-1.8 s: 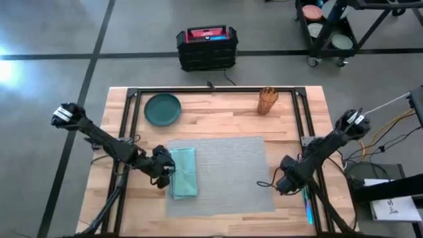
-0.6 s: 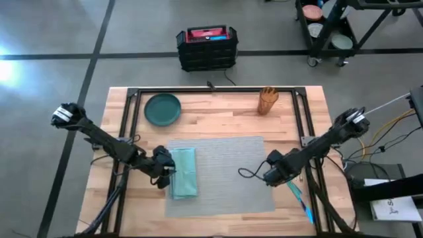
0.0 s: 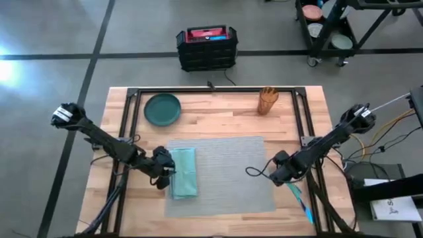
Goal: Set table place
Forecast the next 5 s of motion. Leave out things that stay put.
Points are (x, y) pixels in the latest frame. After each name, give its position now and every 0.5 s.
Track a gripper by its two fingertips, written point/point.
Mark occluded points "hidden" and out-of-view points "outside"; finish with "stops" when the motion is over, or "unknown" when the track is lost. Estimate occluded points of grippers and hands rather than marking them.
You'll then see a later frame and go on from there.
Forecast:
teal fork: (290, 176) (290, 176) (290, 176) (286, 176) (265, 181) (235, 186) (186, 180) (183, 171) stops
left gripper: (171, 171)/(171, 173) (171, 171)/(171, 174) (171, 171)/(171, 174) (171, 171)/(171, 174) (171, 171)/(171, 174) (167, 171)/(167, 174) (157, 166)/(157, 169) (155, 167)/(155, 170) (155, 167)/(155, 171) (157, 169)/(157, 173) (159, 171)/(159, 175)
right gripper: (283, 169)/(291, 180) (285, 171)/(291, 180) (288, 175)/(290, 178) (285, 174)/(288, 177) (264, 179)/(266, 182) (234, 184)/(235, 188) (185, 177)/(186, 180) (183, 169)/(183, 172) (184, 168)/(184, 172) (184, 165)/(184, 175) (195, 172)/(197, 183)

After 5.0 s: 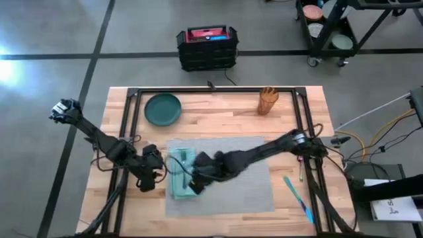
iridescent knife with teal handle: (299, 199) (299, 199) (299, 199) (299, 199) (299, 199) (299, 199) (299, 199) (299, 199) (297, 199) (292, 200) (287, 201)
left gripper: (159, 171)/(159, 175) (170, 172)/(170, 175) (172, 171)/(172, 175) (175, 172)/(175, 176) (178, 173)/(178, 176) (180, 174)/(180, 177) (180, 174)/(180, 177) (180, 174)/(180, 177) (181, 173)/(181, 177) stops
right gripper: (195, 172)/(197, 183) (227, 174)/(236, 183) (239, 173)/(249, 179) (257, 179)/(266, 187) (275, 186)/(283, 195) (289, 191)/(297, 201) (293, 193)/(300, 203) (296, 196)/(301, 203) (295, 198)/(298, 202) (290, 199)/(293, 203) (286, 200)/(288, 204)

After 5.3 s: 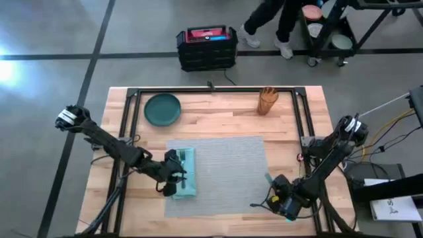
teal fork: (184, 169) (181, 169) (173, 170) (165, 171) stops
iridescent knife with teal handle: (279, 198) (276, 193) (270, 188) (266, 186) (267, 186) (268, 186) (267, 186) stops
gray placemat: (218, 176) (215, 175) (208, 175) (199, 176) stops
folded turquoise napkin: (183, 173) (180, 173) (172, 173) (164, 174) stops
left gripper: (186, 172)/(186, 179) (199, 179)/(199, 184) (202, 183)/(202, 187) (211, 183)/(211, 190) (247, 182)/(247, 195) (261, 180)/(263, 189) (263, 180)/(265, 186) (262, 184)/(263, 188) (260, 191)/(260, 196) (261, 192)/(260, 197) (259, 191)/(256, 195)
right gripper: (278, 196)/(280, 200) (276, 194)/(279, 198) (274, 192)/(277, 196) (273, 191)/(275, 194) (272, 190)/(274, 192) (271, 189)/(273, 192) (274, 192)/(275, 198) (276, 195)/(276, 203) (272, 196)/(273, 200) stops

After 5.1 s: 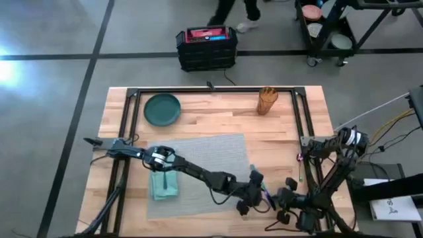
right gripper: (269, 196)/(271, 200) (267, 197)/(269, 200) (266, 197)/(268, 200) (265, 197)/(267, 200) (264, 197)/(266, 200) stops

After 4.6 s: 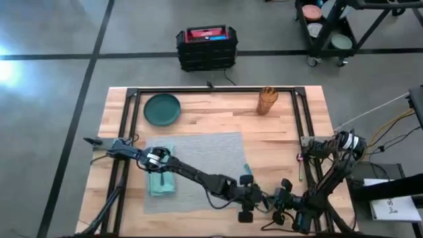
iridescent knife with teal handle: (256, 186) (256, 186) (255, 188) (252, 189) (252, 189) (251, 189) (251, 187) (251, 187) (251, 188) (250, 188) (249, 192)
left gripper: (260, 193)/(260, 200) (256, 194)/(256, 200) (255, 192)/(253, 197) (252, 193)/(252, 197) (256, 194)/(255, 199) (256, 194)/(254, 198) (255, 194)/(253, 198) (256, 194)/(254, 198) (256, 195)/(254, 198) stops

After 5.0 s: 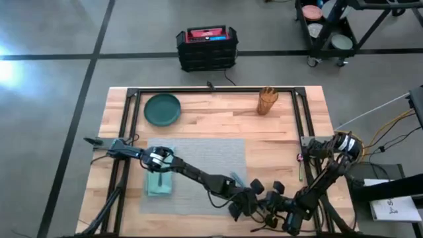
iridescent knife with teal handle: (249, 192) (249, 191) (249, 191) (258, 197) (264, 188) (266, 182) (266, 180) (266, 180) (265, 179) (261, 177) (258, 177)
left gripper: (256, 199)/(254, 202) (256, 198)/(254, 201) (256, 198)/(254, 201) (263, 200)/(261, 202) (275, 193)/(273, 196) (277, 183)/(277, 186) (278, 180)/(277, 183) (278, 179)/(278, 184) (274, 173)/(273, 186) (252, 164)/(248, 186) (223, 173)/(222, 191)
right gripper: (256, 199)/(257, 202) (256, 198)/(257, 202) (256, 198)/(257, 202) (270, 197)/(274, 209) (280, 191)/(288, 202) (273, 175)/(279, 188) (268, 175)/(272, 186) (269, 178)/(271, 182) (267, 177)/(268, 181) (262, 175)/(263, 178) (256, 174)/(258, 177)

